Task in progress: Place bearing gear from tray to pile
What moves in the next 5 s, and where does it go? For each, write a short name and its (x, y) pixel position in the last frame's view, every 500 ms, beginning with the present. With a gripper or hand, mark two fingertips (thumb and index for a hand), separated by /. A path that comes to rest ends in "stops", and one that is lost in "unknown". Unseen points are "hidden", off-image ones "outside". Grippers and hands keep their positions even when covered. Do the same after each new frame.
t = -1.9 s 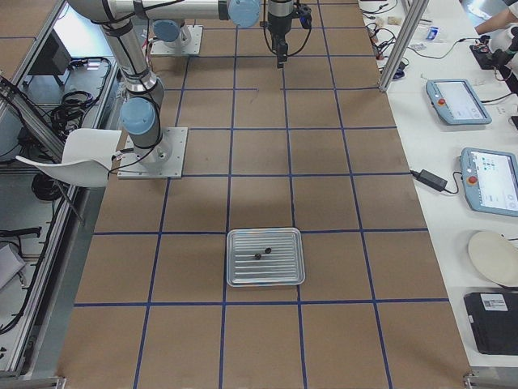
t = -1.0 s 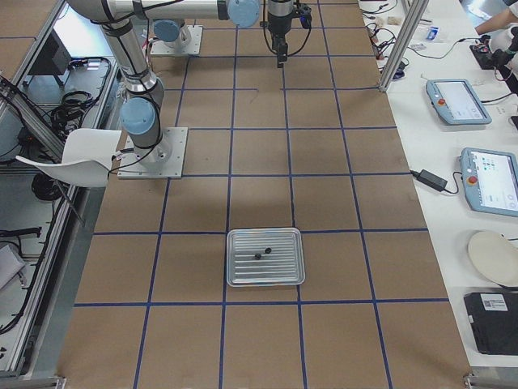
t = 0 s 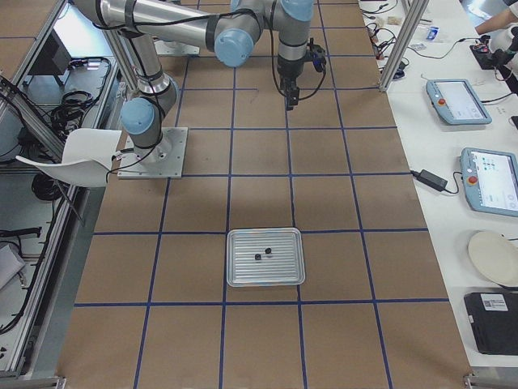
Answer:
small black bearing gear: (268, 250) (268, 250) (268, 250) (268, 250) (268, 250) (268, 250) (268, 250) (276, 199) (285, 145) (289, 99) (277, 81)
human hand: (479, 33)/(475, 30) (479, 33)/(475, 30) (479, 33)/(475, 30) (479, 33)/(475, 30) (479, 33)/(475, 30) (479, 33)/(475, 30) (479, 33)/(475, 30) (480, 35)/(476, 33) (481, 38)/(477, 35) (483, 41)/(478, 38) (484, 44)/(478, 44)
robot's right gripper: (284, 91)/(290, 110) (283, 152)/(291, 174) (278, 208)/(290, 231) (271, 237)/(285, 258) (265, 239)/(276, 255) (269, 247)/(270, 250) (266, 249)/(268, 252) (279, 219)/(281, 222) (295, 150)/(296, 152) (292, 91)/(293, 94) (278, 72)/(277, 74)

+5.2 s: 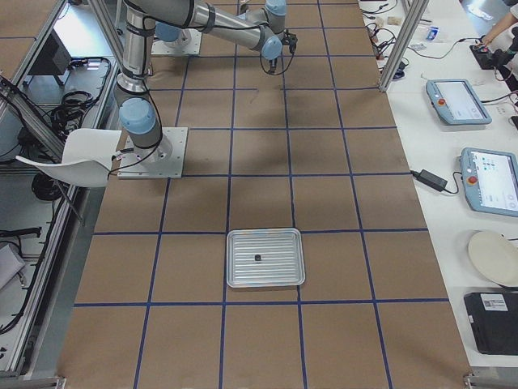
small black bearing gear: (272, 73) hidden hidden hidden (270, 84) (270, 84) (270, 84) (270, 84) (270, 84) (273, 77) (282, 52)
robot's left gripper: outside outside outside/(269, 4) (275, 25)/(275, 37) (277, 50)/(276, 63) (278, 67)/(276, 78) (274, 74)/(273, 84) (272, 77)/(270, 86) (270, 80)/(269, 86) (272, 77)/(271, 80) (283, 51)/(283, 54)
robot's right gripper: (272, 70)/(272, 72) (274, 68)/(274, 77) (288, 80)/(287, 95) (292, 116)/(292, 133) (278, 170)/(281, 192) (258, 225)/(262, 250) (246, 245)/(251, 269) (251, 248)/(256, 270) (253, 252)/(257, 269) stops

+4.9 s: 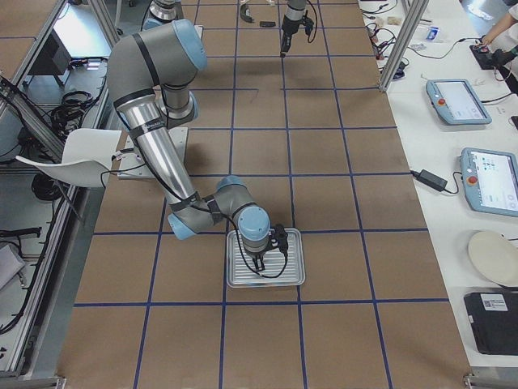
small black bearing gear: (282, 55) (282, 27) (279, 9) (272, 8) (266, 8) hidden hidden hidden hidden hidden hidden
small black bearing gear: hidden hidden hidden hidden (290, 147) (285, 133) (278, 111) (271, 89) (268, 80) stops
robot's left gripper: (281, 55)/(281, 58) (285, 20)/(285, 23) (278, 2)/(278, 4) outside (262, 4)/(262, 6) (262, 2)/(262, 7) outside/(270, 3) outside/(278, 2) (284, 5)/(285, 14) (283, 29)/(284, 40) (276, 56)/(276, 67)
robot's right gripper: (256, 250)/(259, 267) (257, 255)/(258, 263) (260, 251)/(262, 258) (271, 222)/(273, 229) (288, 165)/(289, 171) (285, 111)/(286, 116) (274, 78)/(275, 82) (269, 69)/(270, 73) (276, 65)/(279, 78) (291, 72)/(296, 88) (287, 46)/(292, 62)

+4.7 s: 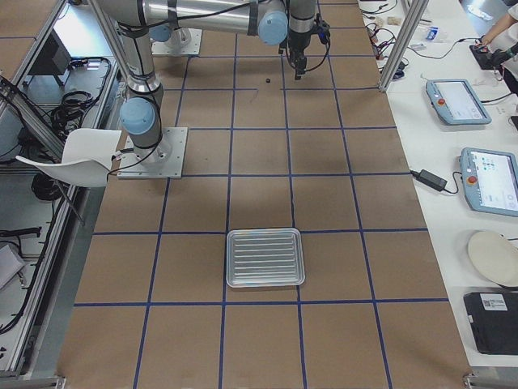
robot's left gripper: (280, 39)/(281, 50) (273, 63)/(274, 74) (270, 71)/(270, 82) (269, 77)/(269, 82) (269, 77)/(269, 82) (271, 75)/(272, 78) (286, 42)/(287, 44) (285, 10)/(285, 12) (273, 2)/(273, 4) (264, 7)/(265, 9) (261, 7)/(262, 9)
robot's right gripper: (292, 65)/(297, 81) (282, 44)/(288, 61) (281, 49)/(285, 65) (281, 51)/(285, 68) stops

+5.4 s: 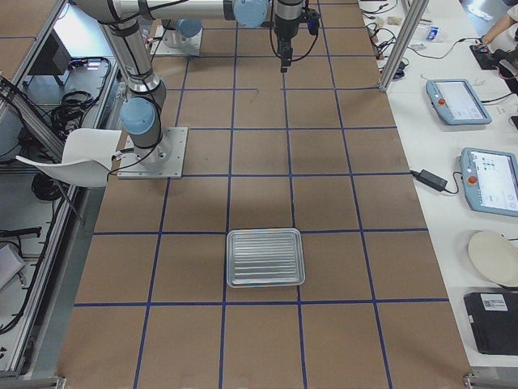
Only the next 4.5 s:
robot's left gripper: (261, 6)/(261, 8) (261, 7)/(262, 9) (262, 5)/(262, 9) outside/(272, 2) outside outside/(286, 1) outside/(275, 4) outside stops

